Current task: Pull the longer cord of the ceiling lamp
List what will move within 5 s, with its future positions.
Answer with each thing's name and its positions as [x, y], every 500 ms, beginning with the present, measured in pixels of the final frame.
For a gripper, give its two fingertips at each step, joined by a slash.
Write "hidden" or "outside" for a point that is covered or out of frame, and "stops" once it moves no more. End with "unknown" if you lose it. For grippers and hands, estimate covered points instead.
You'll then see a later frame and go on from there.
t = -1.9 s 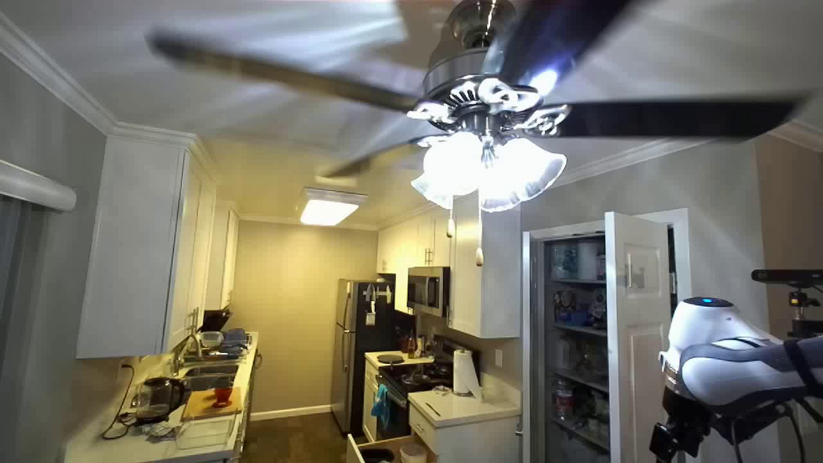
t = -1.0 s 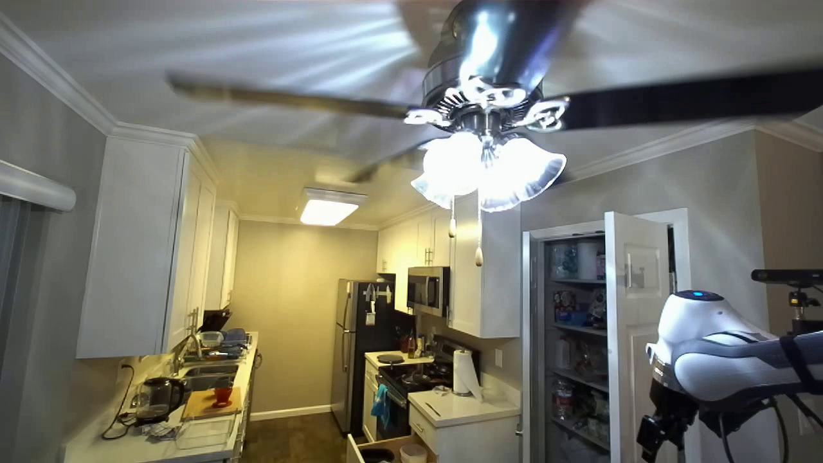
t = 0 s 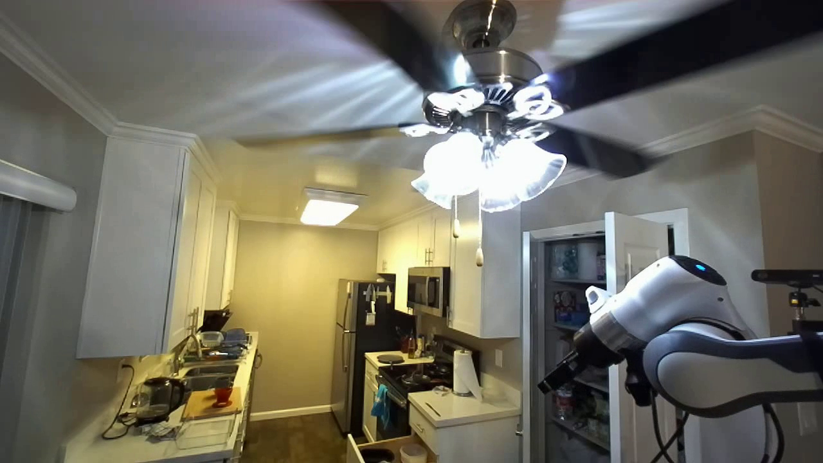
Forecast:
gripper: [563, 369]/[542, 387] [534, 340]/[512, 354] [509, 315]/[485, 324] [495, 290]/[470, 297] [492, 272]/[465, 278] [493, 263]/[465, 268] [492, 261]/[463, 266] [487, 257]/[465, 262] [480, 257]/[471, 259] [478, 257]/[474, 258] [489, 257]/[470, 261]

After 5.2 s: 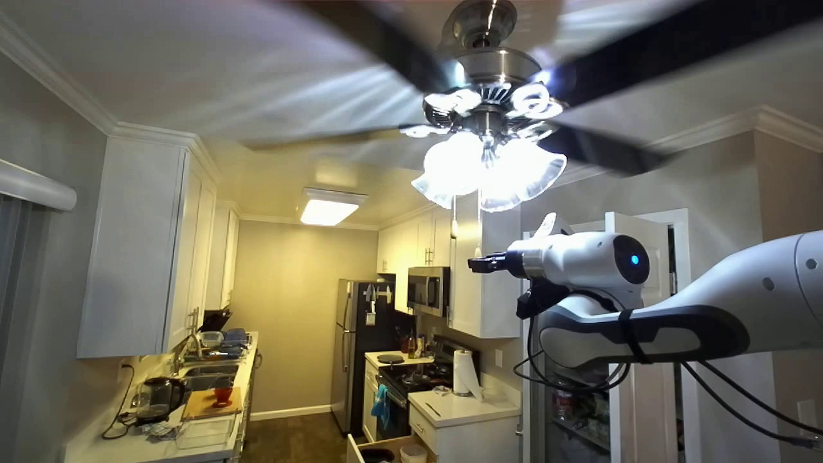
longer pull cord with wooden knob: [480, 239] [480, 239] [480, 239] [479, 239] [479, 240] [481, 243] [484, 240] [496, 228] [460, 223] [495, 230] [459, 233]
gripper: [495, 257]/[471, 263] [495, 252]/[466, 260] [487, 254]/[469, 259] [477, 256]/[471, 257] [477, 258]/[472, 260] [480, 262]/[474, 264] [483, 271]/[470, 274] [494, 285]/[468, 291] [504, 309]/[476, 317] [515, 325]/[489, 337] [524, 323]/[499, 336]

